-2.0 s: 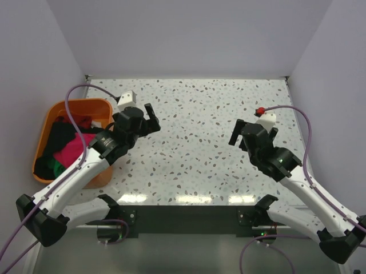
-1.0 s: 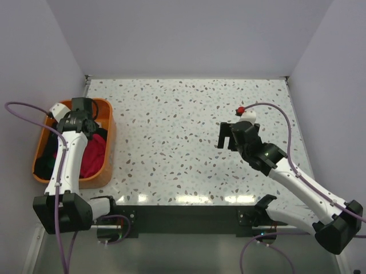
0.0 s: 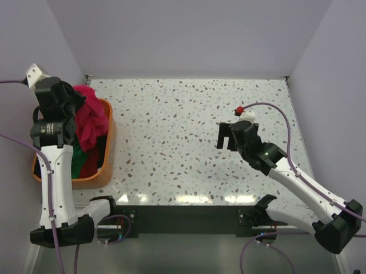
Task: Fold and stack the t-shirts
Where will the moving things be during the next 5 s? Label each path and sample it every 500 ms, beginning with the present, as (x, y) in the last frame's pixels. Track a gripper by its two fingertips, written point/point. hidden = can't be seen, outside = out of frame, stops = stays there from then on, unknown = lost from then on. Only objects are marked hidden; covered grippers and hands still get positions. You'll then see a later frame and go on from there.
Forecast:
pink t-shirt: (88, 117) (134, 82) (200, 112) (202, 140) (202, 141) (202, 141) (203, 140) (205, 129) (207, 87) (208, 123) (200, 134)
robot's left gripper: (77, 93)/(77, 93) (142, 53)/(143, 53) (153, 90)/(175, 86) (153, 148)/(172, 147) (165, 135)/(181, 133) (179, 115)/(193, 116) (198, 116)/(201, 117) (188, 98)/(188, 98) (116, 49)/(116, 49) (113, 48)/(113, 48) (142, 85)/(160, 81)
robot's right gripper: (219, 138)/(240, 138) (227, 131)/(249, 133) (243, 138)/(266, 142) (231, 150)/(252, 152) (232, 134)/(249, 141) (231, 132)/(243, 136) (237, 134)/(237, 134) (246, 110)/(246, 110) (304, 73)/(304, 73) (317, 58)/(317, 58) (246, 72)/(253, 73)

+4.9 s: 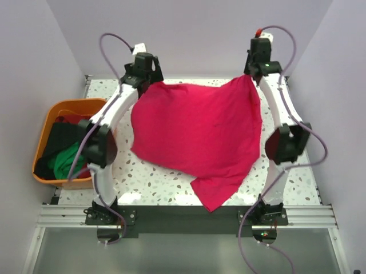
pink t-shirt: (200, 134) (198, 135) (198, 135) (206, 125) (207, 121) (207, 120) (207, 120) (207, 120) (207, 120) (206, 116) (221, 115)
robot's left gripper: (139, 78)/(158, 73) (135, 94)/(154, 89) (145, 142)/(163, 138) (155, 131)/(172, 128) (149, 126)/(167, 122) (138, 156)/(152, 150) (145, 155)/(150, 153) (150, 151)/(150, 151) (149, 151)/(149, 151) (148, 149)/(148, 149) (128, 88)/(128, 88)
robot's right gripper: (253, 68)/(254, 68) (235, 100)/(255, 103) (225, 150)/(243, 154) (238, 130)/(254, 137) (244, 118)/(261, 125) (246, 147)/(264, 156) (243, 153)/(262, 161) (231, 170)/(251, 173) (232, 167)/(244, 169) (243, 163)/(243, 163) (301, 101)/(301, 101)

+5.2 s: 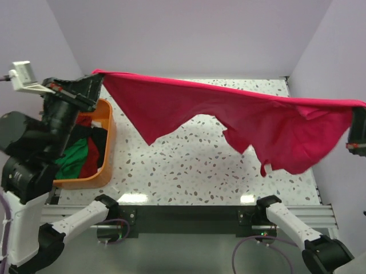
pink t-shirt: (234, 117) (226, 129) (211, 131) (210, 124) (211, 127) (212, 131) (212, 131) (212, 131) (212, 130) (211, 128) (210, 123)
robot's left gripper: (101, 72)/(101, 72) (119, 56)/(119, 56) (153, 89)/(153, 89) (157, 87)/(157, 87) (154, 99)/(154, 99) (147, 116)/(157, 113) (141, 132)/(158, 127) (145, 154)/(151, 152) (150, 153)/(150, 153) (150, 149)/(150, 149) (152, 132)/(152, 132)
robot's right gripper: (357, 99)/(357, 99) (302, 63)/(302, 63) (250, 84)/(250, 84) (245, 87)/(245, 87) (256, 96)/(256, 96) (252, 120)/(262, 121) (250, 137)/(270, 143) (238, 168)/(257, 175) (239, 179)/(249, 184) (243, 166)/(243, 166) (251, 129)/(251, 129)

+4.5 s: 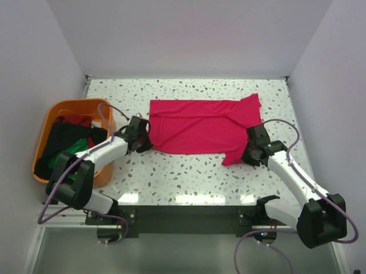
pink t-shirt: (210, 128) (210, 123) (209, 118) (208, 117) (208, 117) (208, 116) (205, 118) (200, 121) (198, 123) (198, 126) (195, 133)
robot's left gripper: (151, 147)/(151, 147) (152, 130)/(152, 130) (152, 117)/(152, 117) (144, 117)/(159, 109) (156, 124)/(172, 118) (152, 120)/(167, 113) (151, 121)/(165, 114) (141, 136)/(157, 129) (146, 123)/(161, 116) (152, 141)/(168, 135) (183, 172)/(201, 169)
robot's right gripper: (243, 161)/(243, 161) (252, 124)/(252, 124) (251, 100)/(251, 100) (243, 104)/(261, 105) (238, 129)/(257, 127) (267, 134)/(286, 134) (257, 138)/(275, 134) (244, 122)/(262, 121) (233, 129)/(250, 136) (230, 108)/(245, 113) (208, 98)/(223, 98)

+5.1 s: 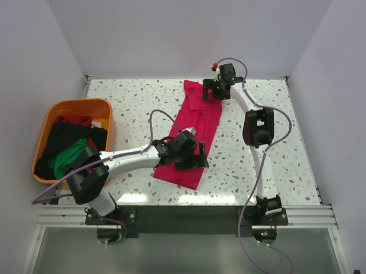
pink t-shirt: (192, 135) (192, 135) (192, 135) (192, 135) (192, 140) (196, 129) (197, 124) (198, 120) stops
robot's left gripper: (190, 168)/(208, 165) (152, 167)/(171, 162) (147, 179)/(161, 176) (161, 172)/(162, 172) (161, 181)/(161, 181) (178, 150)/(178, 150) (187, 118)/(187, 118) (184, 115)/(187, 115) (165, 130)/(182, 126) (164, 144)/(177, 141) (175, 142)/(175, 142)
robot's right gripper: (204, 99)/(218, 98) (209, 111)/(227, 111) (192, 184)/(209, 179) (192, 188)/(200, 185) (196, 192)/(196, 192) (203, 159)/(203, 159) (209, 135)/(209, 135) (210, 128)/(213, 128) (207, 136)/(224, 138) (201, 156)/(213, 156) (206, 157)/(206, 157)

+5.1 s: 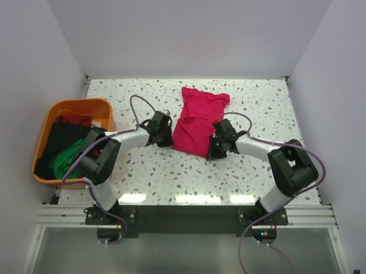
pink t-shirt: (199, 122) (194, 145) (195, 136) (194, 127) (192, 126) (193, 125) (202, 118) (244, 98) (249, 93) (253, 89) (253, 89)
robot's left gripper: (174, 145)/(174, 145) (172, 166)/(172, 166) (173, 127)/(173, 127) (176, 105)/(176, 105) (161, 112)/(178, 107) (161, 115)/(177, 110) (151, 126)/(168, 123) (141, 124)/(159, 119) (143, 124)/(161, 121) (143, 126)/(161, 123) (143, 117)/(161, 113)
robot's right gripper: (207, 159)/(207, 159) (215, 174)/(215, 174) (218, 134)/(218, 134) (217, 115)/(217, 115) (209, 114)/(225, 118) (205, 122)/(216, 124) (217, 117)/(217, 117) (261, 97)/(261, 97) (269, 93)/(270, 93) (264, 83)/(272, 86) (261, 84)/(278, 89)

